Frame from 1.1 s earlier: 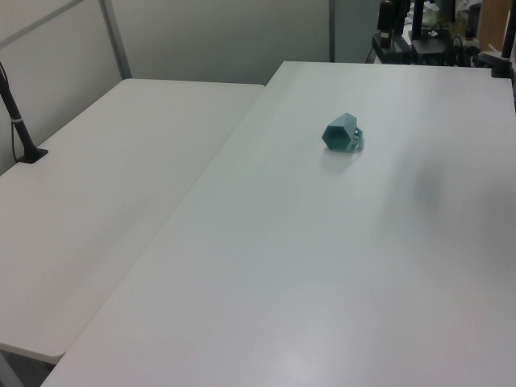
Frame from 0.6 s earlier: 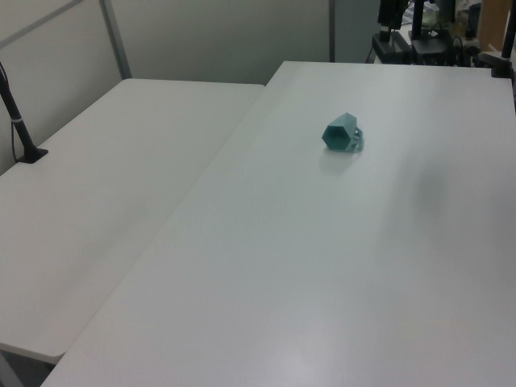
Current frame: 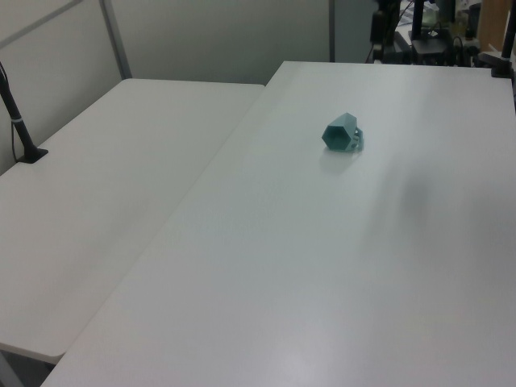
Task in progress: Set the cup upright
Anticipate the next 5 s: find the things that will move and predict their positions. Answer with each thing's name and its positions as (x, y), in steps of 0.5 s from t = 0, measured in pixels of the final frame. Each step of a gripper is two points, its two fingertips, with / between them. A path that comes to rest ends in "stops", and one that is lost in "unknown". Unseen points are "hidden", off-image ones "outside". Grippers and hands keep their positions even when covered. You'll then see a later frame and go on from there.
teal hexagonal cup: (343, 133) (343, 133) (343, 133) (343, 133) (343, 133) (343, 133) (342, 133) (340, 130) (337, 120) (348, 101) (358, 117)
gripper: (392, 44)/(381, 57) (359, 78)/(344, 103) (342, 103)/(332, 136) (338, 108)/(333, 141) (341, 106)/(335, 137) (342, 111)/(337, 134) (343, 113)/(340, 131) (342, 119)/(341, 123) (342, 113)/(341, 116) (357, 85)/(355, 87) (369, 107)/(367, 109)

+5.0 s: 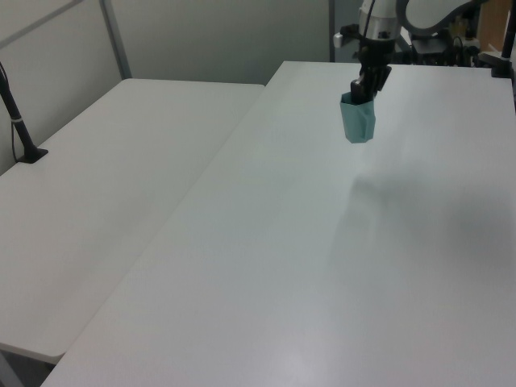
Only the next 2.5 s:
teal hexagonal cup: (358, 118) (353, 144) (355, 153) (355, 161) stops
gripper: (370, 108)/(368, 109) (365, 137)/(363, 138) (367, 147)/(365, 148) (368, 153)/(365, 154) (377, 130)/(356, 138) (380, 88)/(358, 97)

